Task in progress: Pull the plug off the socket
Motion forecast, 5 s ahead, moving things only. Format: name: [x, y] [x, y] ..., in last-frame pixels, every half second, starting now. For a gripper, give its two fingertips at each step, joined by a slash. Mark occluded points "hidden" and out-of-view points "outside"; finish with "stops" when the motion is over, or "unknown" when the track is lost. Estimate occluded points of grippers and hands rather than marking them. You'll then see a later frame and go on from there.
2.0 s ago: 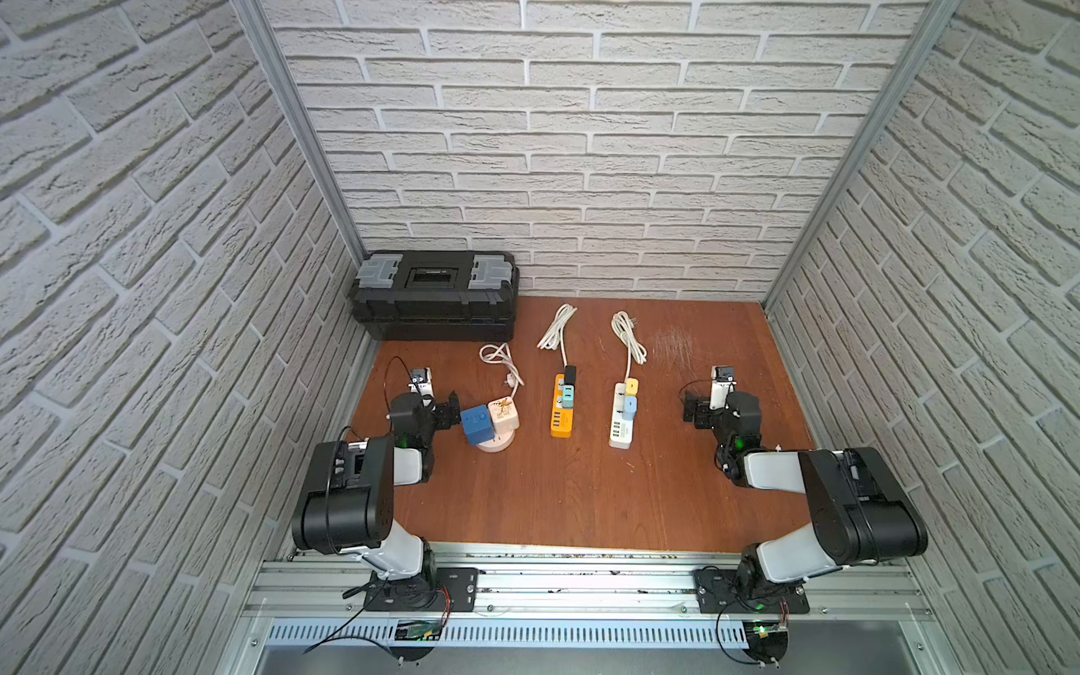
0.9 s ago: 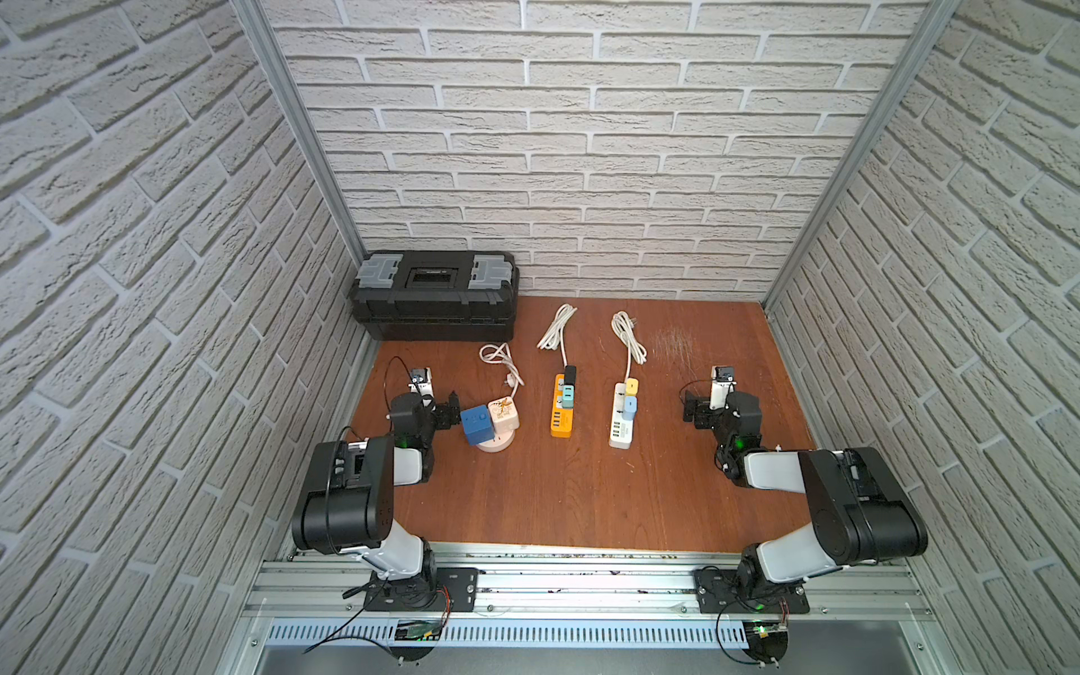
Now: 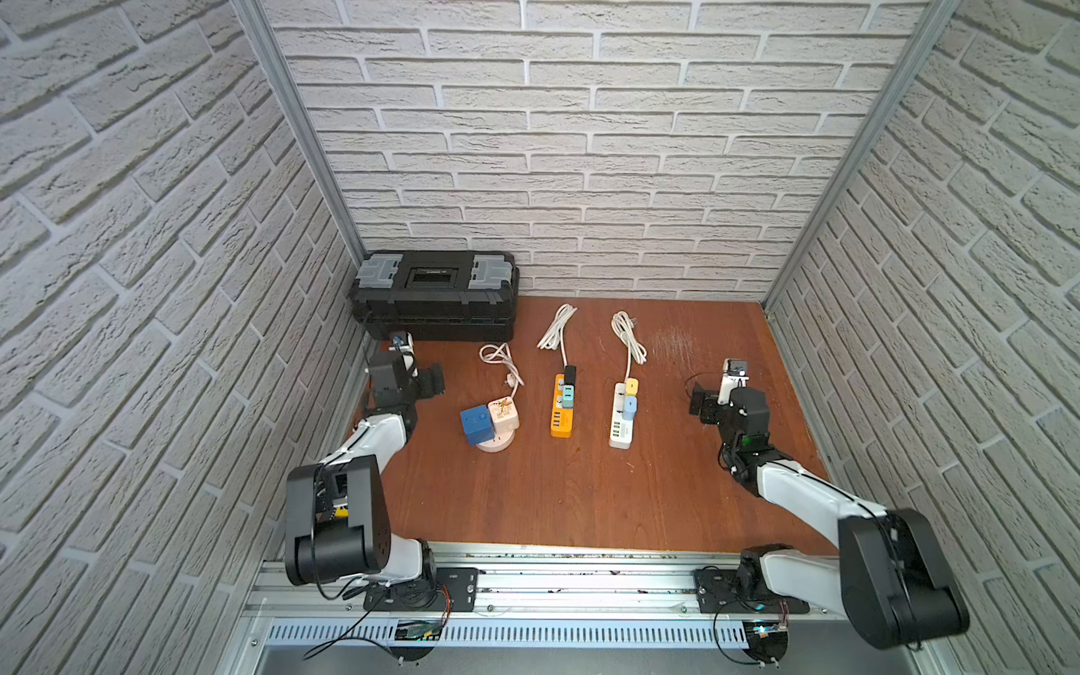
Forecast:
white power strip: [623, 417] [623, 417] [623, 417] [623, 417] hidden [623, 417] [618, 430] [617, 441] [616, 452] [616, 462] [616, 462]
light blue plug: [629, 407] [629, 407] [629, 407] [629, 407] hidden hidden hidden hidden hidden [623, 452] hidden
yellow plug: [631, 386] [631, 386] [631, 386] [631, 386] hidden [631, 386] hidden hidden hidden [616, 430] hidden
robot's left gripper: [397, 372]/[436, 365] [407, 400]/[448, 400] [462, 415]/[497, 434] [472, 423]/[505, 438] [467, 423]/[501, 437] [466, 423]/[501, 437] [467, 423]/[501, 437] [477, 426]/[509, 442] [521, 414]/[541, 432] [582, 428]/[582, 428] [600, 425]/[600, 426]
robot's right gripper: [697, 383]/[739, 387] [705, 385]/[736, 401] [647, 414]/[675, 418] [615, 436]/[645, 435] [612, 434]/[641, 434] [608, 432]/[631, 431] [612, 447]/[631, 445] [610, 481]/[630, 476] [614, 464]/[642, 458] [640, 453]/[667, 452] [645, 456]/[671, 456]

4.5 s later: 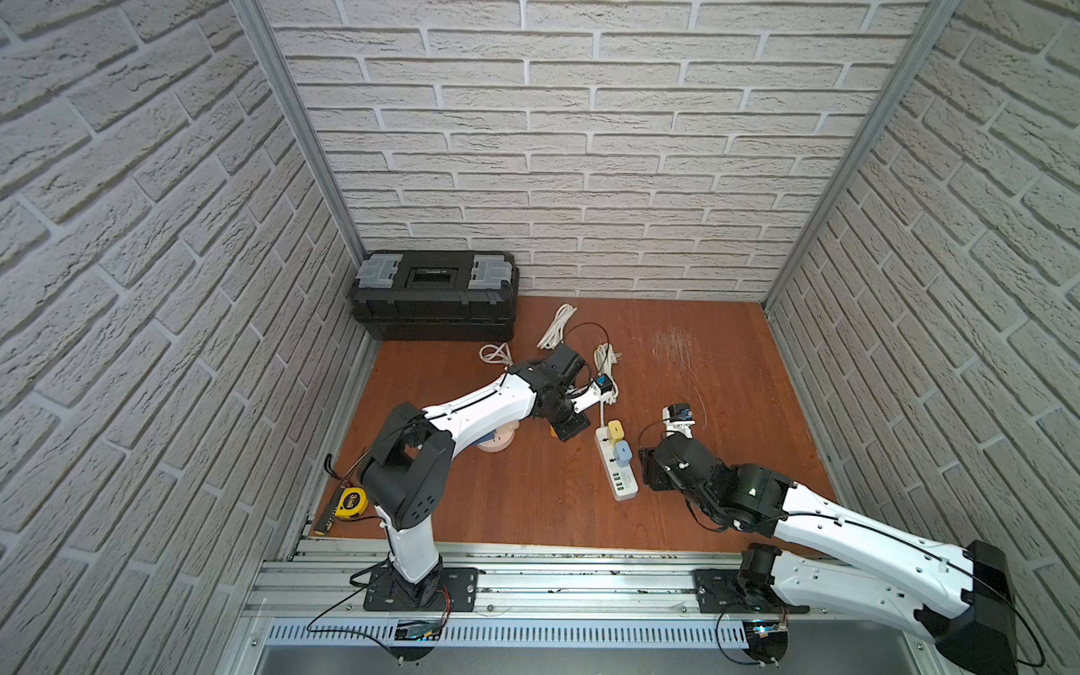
robot's left gripper: [582, 428]/[582, 428] [600, 425]/[600, 426] stops
robot's right gripper: [640, 453]/[667, 452] [645, 456]/[671, 456] [644, 461]/[671, 460] [617, 455]/[641, 450] [615, 455]/[637, 450] [616, 457]/[633, 453] [617, 459]/[627, 456] [614, 458]/[625, 456] [613, 458]/[624, 456] [613, 457]/[623, 455] [621, 449]/[631, 447]

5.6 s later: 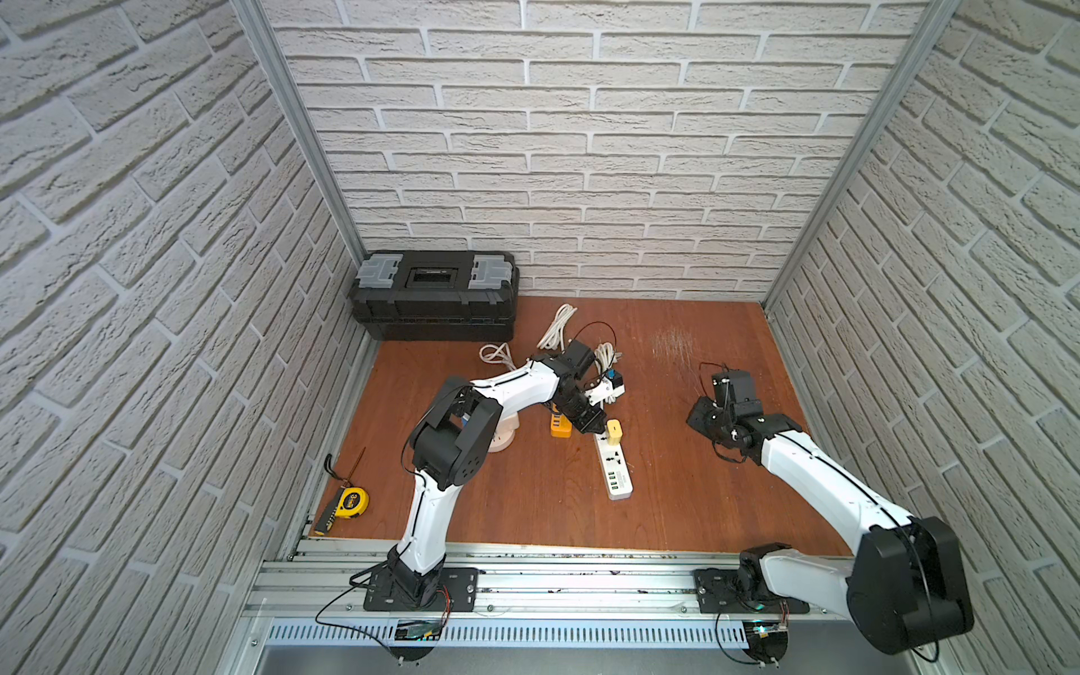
robot's right gripper: [691, 414]/[701, 420] [724, 395]/[729, 403] [740, 395]/[744, 405] [738, 384]/[743, 395] [741, 382]/[759, 410] [719, 398]/[741, 414] [665, 439]/[685, 443] [628, 456]/[645, 453] [611, 439]/[628, 436] stops

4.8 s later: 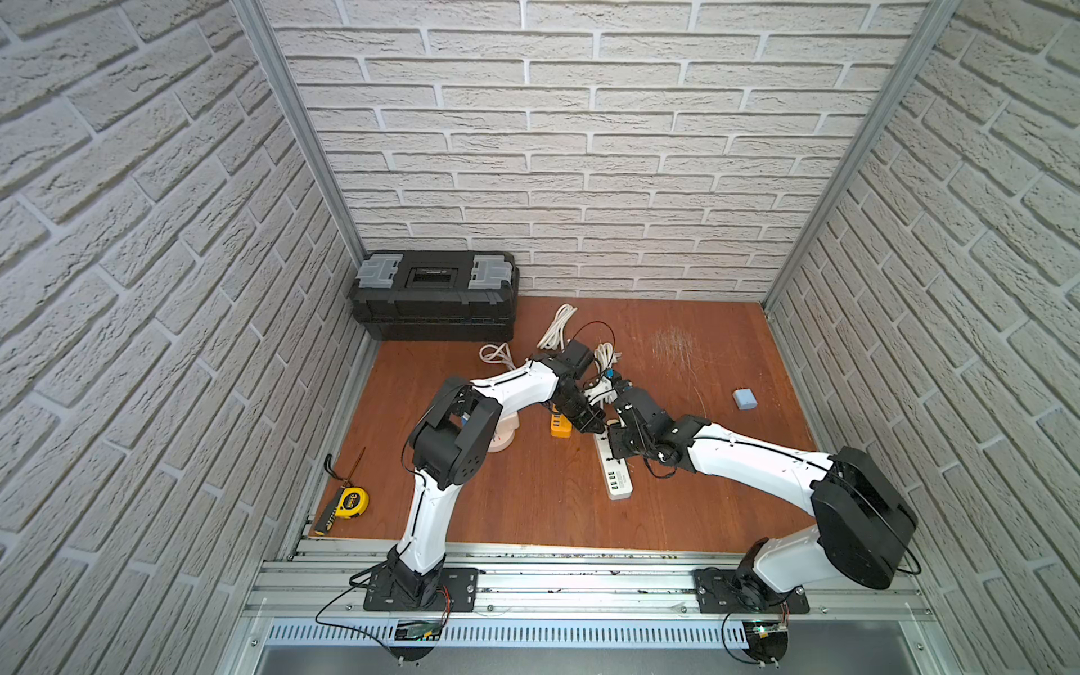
yellow plug: hidden hidden hidden hidden hidden hidden [672, 413] [709, 418] hidden hidden hidden
robot's right gripper: [609, 437]/[620, 435] [609, 438]/[619, 436] [608, 438]/[618, 436] [608, 438]/[618, 436] [608, 435]/[618, 434] [613, 427]/[623, 427] [669, 418]/[679, 421] [708, 417]/[715, 425] [726, 412]/[731, 421] [725, 401]/[729, 410] [721, 394]/[725, 403]

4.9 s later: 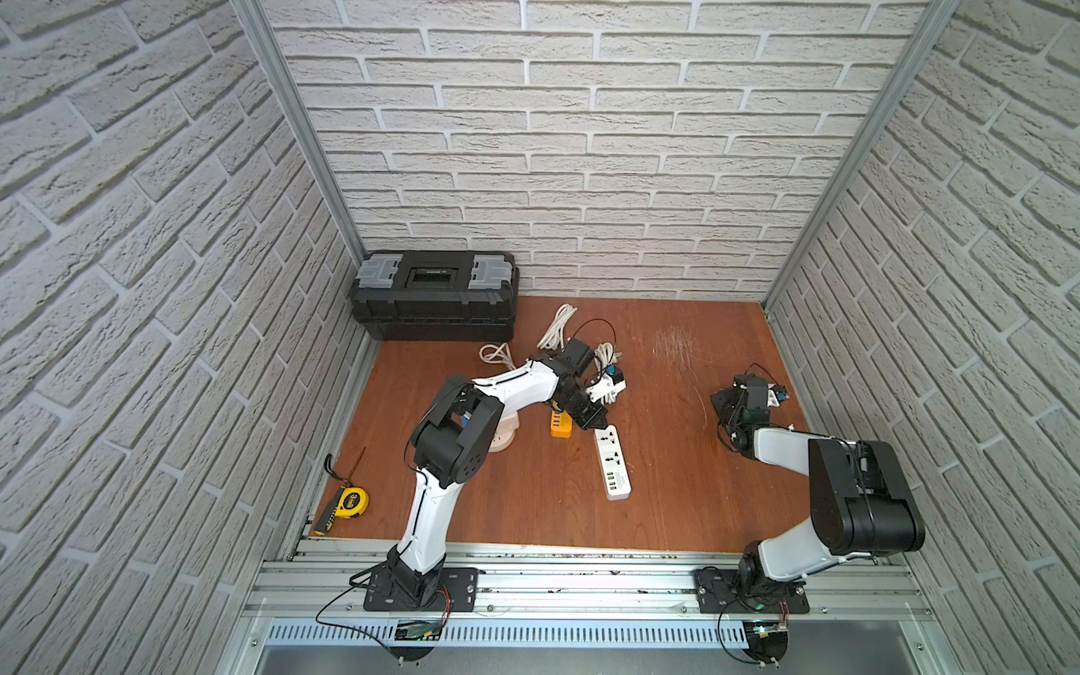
white power strip: [613, 462] [613, 462] [613, 462] [613, 462] [613, 462] [613, 462] [611, 461] [618, 429] [625, 396] [630, 386] [634, 385]
robot's left gripper: [604, 426]/[604, 427] [604, 426]/[605, 426] [600, 423]/[607, 430] [591, 412]/[611, 438] [546, 372]/[571, 401] [466, 414]/[499, 427] [466, 423]/[499, 437] stops
robot's right gripper: [722, 394]/[725, 403] [718, 398]/[732, 423] [721, 401]/[742, 424] [693, 424]/[721, 439] [640, 433]/[673, 434] [602, 461]/[630, 453] [600, 467]/[625, 461] [613, 430]/[632, 429] [615, 386]/[632, 387] [624, 382]/[641, 383] [625, 387]/[657, 387]

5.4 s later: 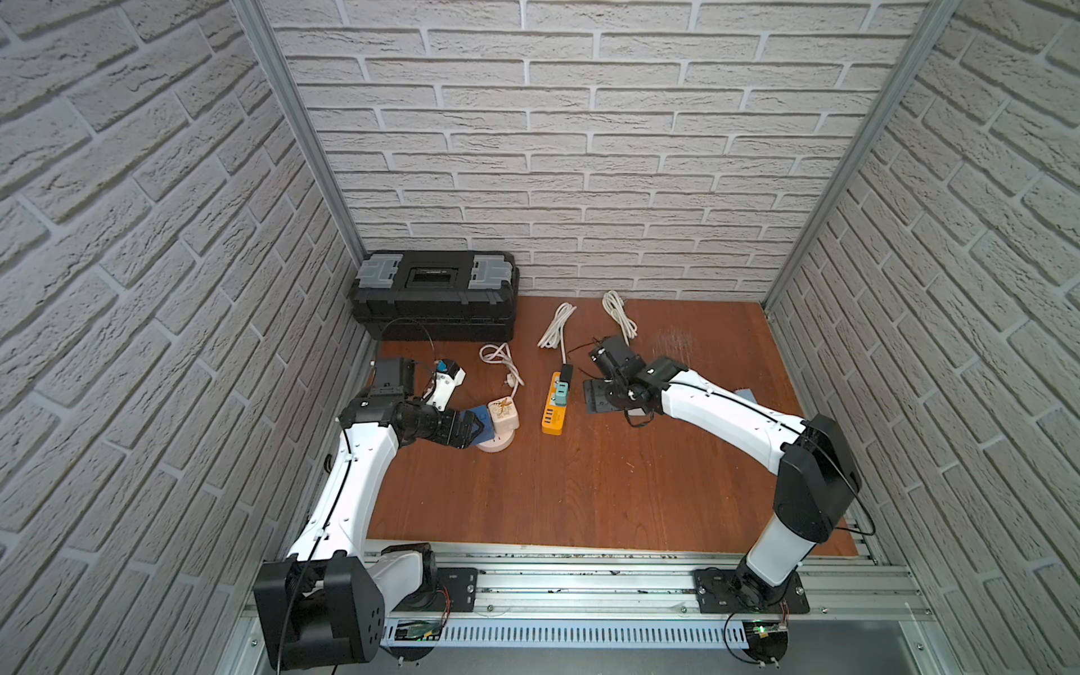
orange power strip: [557, 403] hidden hidden hidden hidden [586, 445] stops
robot's left gripper: [448, 420]/[483, 427] [447, 420]/[481, 426] [448, 419]/[482, 426] [453, 418]/[484, 425] [497, 418]/[520, 433] [516, 411]/[538, 425] [545, 416]/[552, 422] [570, 418]/[570, 418] stops
robot's right gripper: [589, 397]/[623, 394] [547, 426]/[579, 421] [541, 420]/[569, 417] [559, 417]/[577, 416] [582, 437]/[601, 435] [580, 463]/[600, 460] [577, 462]/[606, 456] [610, 444]/[635, 443] [613, 442]/[637, 442] [594, 441]/[616, 440] [588, 435]/[607, 434]

